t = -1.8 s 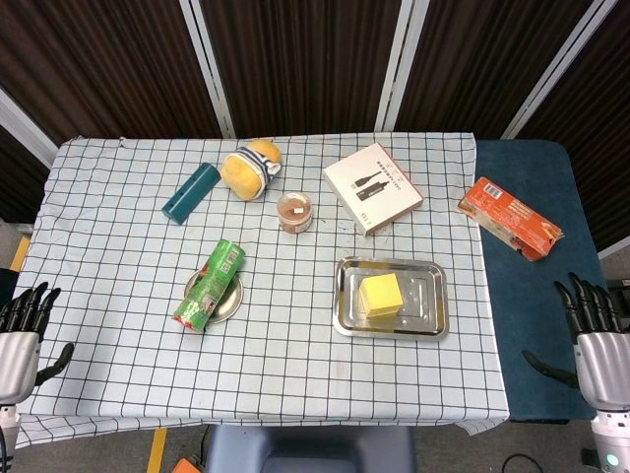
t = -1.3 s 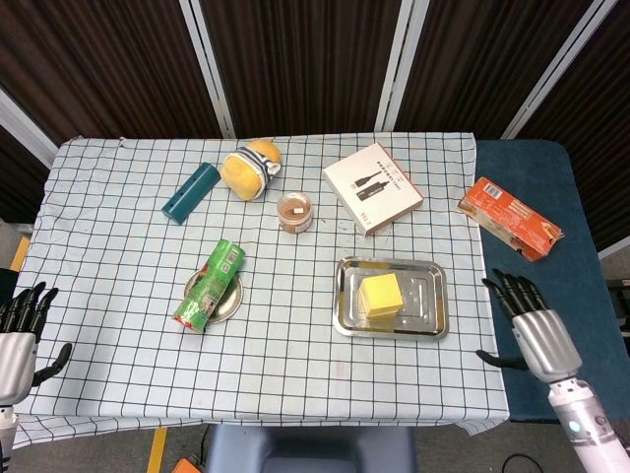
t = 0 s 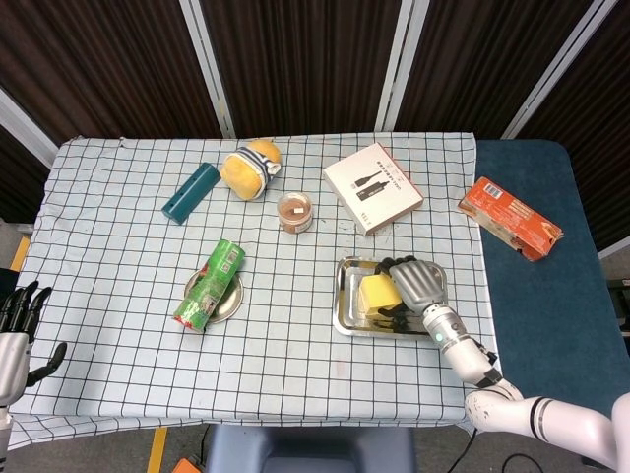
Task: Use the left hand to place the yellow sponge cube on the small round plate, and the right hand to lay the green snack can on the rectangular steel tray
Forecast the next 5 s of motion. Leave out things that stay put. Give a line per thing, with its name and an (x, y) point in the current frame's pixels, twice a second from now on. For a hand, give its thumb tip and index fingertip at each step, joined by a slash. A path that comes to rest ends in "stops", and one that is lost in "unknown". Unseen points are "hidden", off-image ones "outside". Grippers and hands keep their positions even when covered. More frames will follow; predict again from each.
yellow sponge cube: (380, 295) (345, 285) (308, 272) (281, 266) (272, 270) stops
left robot hand: (63, 343)/(50, 289) (60, 343)/(45, 288) (57, 341)/(42, 286) (56, 340)/(42, 285) (58, 340)/(43, 285) (70, 335)/(56, 280) (121, 325)/(116, 269) (180, 323)/(181, 267) (212, 325)/(215, 270) (217, 325)/(220, 274) (212, 324)/(211, 272)
right robot hand: (379, 311)/(376, 269) (352, 301)/(338, 261) (305, 290)/(302, 247) (286, 285)/(277, 235) (319, 294)/(302, 233) (433, 312)/(428, 246) (514, 327)/(536, 260) (524, 330)/(555, 263) (522, 329)/(553, 263) (519, 329)/(549, 263) (517, 329)/(546, 262)

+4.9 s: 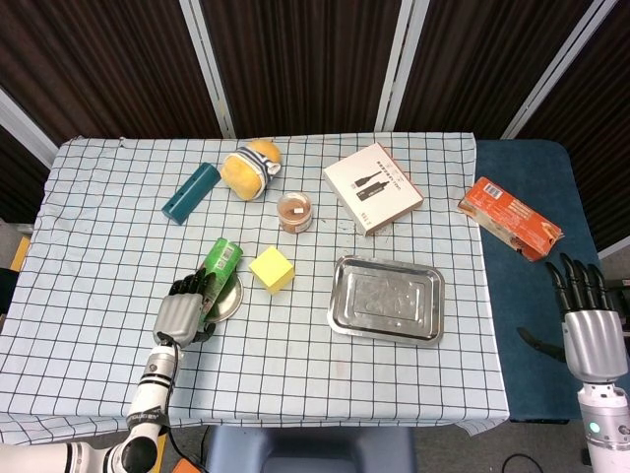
green snack can: (209, 282) (205, 280) (203, 277) (200, 269) (216, 283) (252, 328) (254, 333) (257, 335) (255, 340) (254, 349) (254, 347)
left robot hand: (214, 325)/(214, 274) (205, 322)/(203, 266) (201, 318)/(198, 261) (198, 307)/(194, 253) (207, 317)/(210, 268) (228, 357)/(254, 312) (229, 359)/(259, 320) (231, 358)/(260, 320) (223, 351)/(250, 313) (223, 316)/(245, 272) (245, 300)/(266, 256)

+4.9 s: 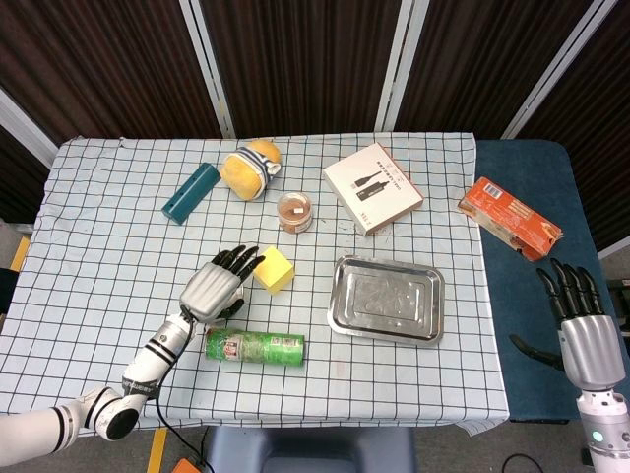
yellow sponge cube: (272, 270) (272, 270) (274, 270) (275, 270) (279, 273) (281, 270) (261, 267) (211, 279) (202, 281) (193, 287) (191, 286)
left robot hand: (242, 302)/(264, 257) (255, 295)/(275, 251) (256, 290)/(277, 243) (262, 287)/(281, 244) (268, 288)/(282, 250) (270, 286)/(285, 248) (250, 284)/(266, 245) (201, 294)/(214, 256) (191, 296)/(204, 258) (177, 301)/(191, 260) (159, 296)/(167, 248)

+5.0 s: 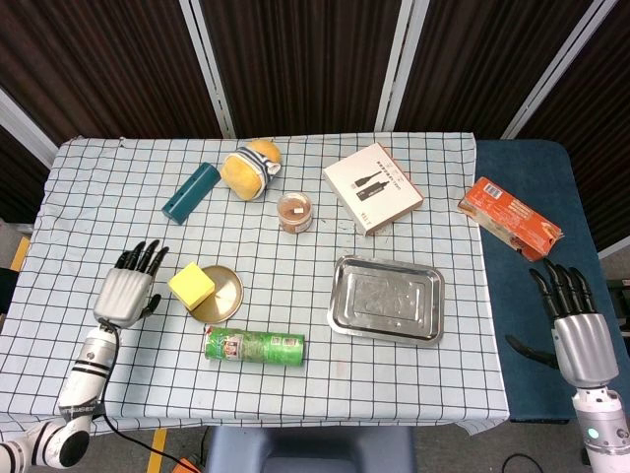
green snack can: (254, 347) (254, 347) (254, 347) (254, 347) (254, 347) (259, 342) (291, 316) (381, 287) (416, 298) (424, 305) (425, 305)
left robot hand: (159, 296)/(167, 248) (103, 323)/(110, 282) (85, 332)/(89, 292) (89, 332)/(93, 292) (89, 333)/(94, 294) (88, 334)/(93, 295) (90, 335)/(95, 296) stops
right robot hand: (506, 336)/(530, 269) (480, 341)/(490, 273) (389, 343)/(371, 279) (324, 358)/(299, 297) (284, 372)/(260, 319) (274, 364)/(261, 324) (305, 339)/(296, 298) (391, 314)/(389, 273) (427, 321)/(422, 277) (447, 326)/(443, 268) (463, 324)/(464, 257)

